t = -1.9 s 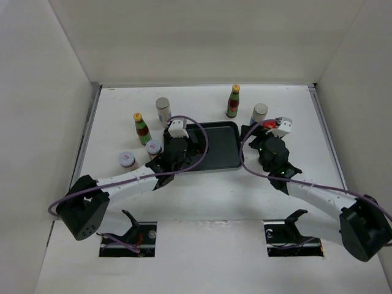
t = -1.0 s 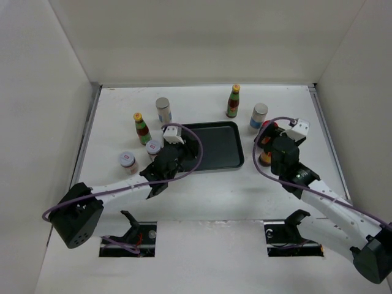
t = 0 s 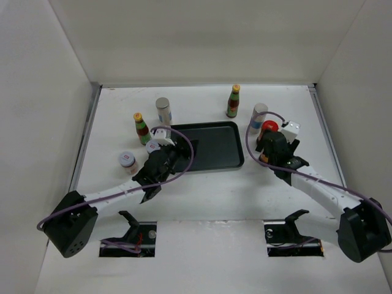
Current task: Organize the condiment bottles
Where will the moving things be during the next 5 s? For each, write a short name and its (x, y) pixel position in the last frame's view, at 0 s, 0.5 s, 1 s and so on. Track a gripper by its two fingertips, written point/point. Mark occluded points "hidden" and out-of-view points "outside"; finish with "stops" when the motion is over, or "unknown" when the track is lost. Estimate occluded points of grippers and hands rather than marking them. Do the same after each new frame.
red-lidded sauce jar: (267, 153) (267, 152) (218, 134) (179, 131) (179, 129) stops
red-lidded sauce jar: (267, 134) (267, 134) (267, 134) (267, 134) (267, 134) (267, 134) (266, 134) hidden hidden (196, 127) (196, 127)
robot's left gripper: (184, 139)/(196, 139) (180, 138)/(192, 138) (157, 138)/(169, 135) (144, 140)/(154, 134) (148, 141)/(159, 136) (184, 146)/(196, 146) (183, 145)/(195, 145) (183, 144)/(195, 144) (164, 135)/(176, 133) (145, 140)/(156, 133) (148, 142)/(159, 136)
robot's right gripper: (264, 142)/(281, 149) (264, 144)/(280, 149) (207, 126)/(223, 126) (172, 124)/(187, 121) (189, 115)/(202, 114) (267, 120)/(286, 129) (259, 132)/(277, 137) (262, 128)/(276, 133) (226, 123)/(242, 124) (188, 123)/(203, 121) (205, 113)/(218, 113)

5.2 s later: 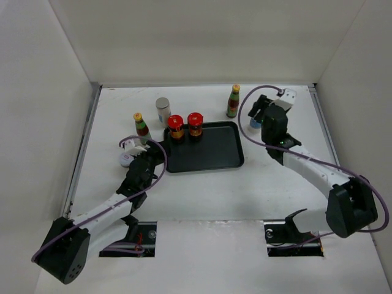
tall shaker with blue label: (258, 118) (258, 118) (250, 119) (218, 126) (212, 123) stops
yellow-capped sauce bottle: (233, 102) (233, 102) (233, 102) (233, 102) hidden hidden (235, 102) (239, 107) (232, 117) stops
robot's left gripper: (157, 145)/(168, 140) (163, 144)/(174, 140) (163, 143)/(174, 139) (162, 143)/(173, 139) (161, 142)/(172, 138) (161, 142)/(172, 138) (161, 141)/(172, 138) (161, 141)/(173, 138) (161, 142)/(173, 138) (160, 142)/(172, 138) (137, 130)/(154, 120)
robot's right gripper: (254, 103)/(269, 108) (252, 108)/(270, 112) (247, 112)/(261, 114) (210, 117)/(224, 116) (212, 106)/(231, 105) (228, 91)/(245, 92) (232, 91)/(240, 91) (239, 93)/(247, 94) (230, 108)/(238, 107) (222, 107)/(242, 107) (240, 122)/(246, 123)

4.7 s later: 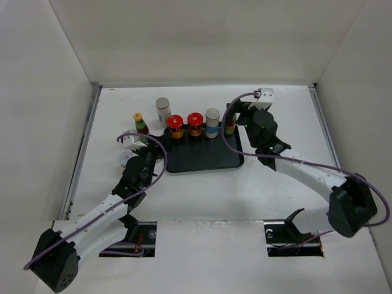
yellow-capped sauce bottle: (142, 129) hidden hidden hidden hidden hidden hidden hidden hidden (179, 143) (179, 143)
robot's left gripper: (156, 137)/(168, 132) (131, 127)/(150, 116) (131, 122)/(147, 116) (133, 120)/(141, 117) (133, 119)/(141, 116) (142, 113)/(151, 111) (154, 111)/(163, 110) (169, 117)/(178, 116) (174, 128)/(183, 128) (165, 134)/(185, 132) (147, 91)/(169, 83)
robot's right gripper: (228, 103)/(249, 104) (231, 129)/(246, 131) (225, 133)/(240, 135) (224, 132)/(240, 134) (224, 133)/(240, 134) (224, 133)/(239, 135) (224, 133)/(239, 135) stops

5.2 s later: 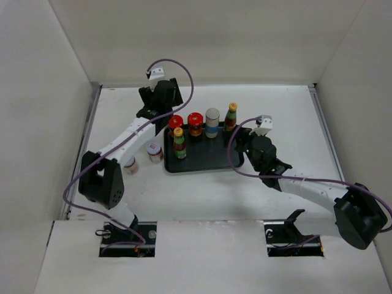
tall silver-lidded white shaker: hidden hidden hidden (168, 95) (201, 136) hidden hidden hidden (199, 146) (199, 146) hidden
robot's left gripper: (153, 100)/(174, 95) (152, 105)/(168, 100) (153, 107)/(165, 104) (157, 86)/(173, 82) (193, 132)/(207, 135) (191, 139)/(206, 141) (190, 134)/(214, 137) (139, 134)/(159, 126) (146, 150)/(165, 144) (147, 148)/(160, 144) (137, 126)/(153, 121)
robot's right gripper: (224, 131)/(242, 133) (224, 132)/(242, 134) (223, 132)/(242, 134) (226, 133)/(244, 135) (239, 128)/(257, 132) (238, 129)/(255, 133) (237, 129)/(255, 134) (236, 131)/(254, 136) stops

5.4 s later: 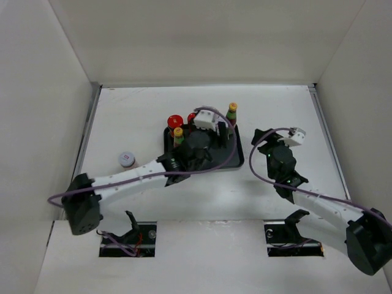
small white-lidded jar: hidden hidden hidden hidden (221, 142) (221, 142) (220, 141) (215, 139) stops
robot's left gripper: (211, 125)/(227, 128) (222, 143)/(235, 147) (215, 137)/(229, 140) (214, 134)/(233, 137) (217, 126)/(236, 129) (131, 146)/(149, 135) (113, 170)/(131, 154) (115, 169)/(133, 154) (120, 164)/(131, 155) (125, 160)/(138, 152) (164, 158)/(180, 160)
robot's right gripper: (257, 129)/(269, 135) (270, 130)/(277, 136) (267, 130)/(274, 137) (265, 131)/(272, 137) (256, 138)/(257, 139) (238, 142)/(239, 142) (229, 142)/(230, 142) (221, 142)/(223, 143) (218, 136)/(229, 141) (225, 132)/(239, 137) (235, 130)/(250, 137)

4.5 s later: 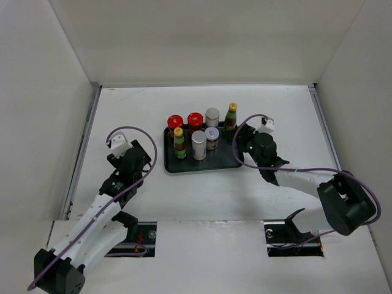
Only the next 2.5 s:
robot's left gripper: (126, 158)/(140, 151) (167, 160)/(184, 163) (217, 153)/(231, 159) (226, 140)/(239, 145) (229, 134)/(251, 142) (197, 107)/(223, 112)
robot's right gripper: (225, 132)/(239, 137) (236, 129)/(251, 136) (256, 127)/(269, 138) (261, 128)/(273, 140) (261, 129)/(273, 140) (264, 131)/(275, 143)

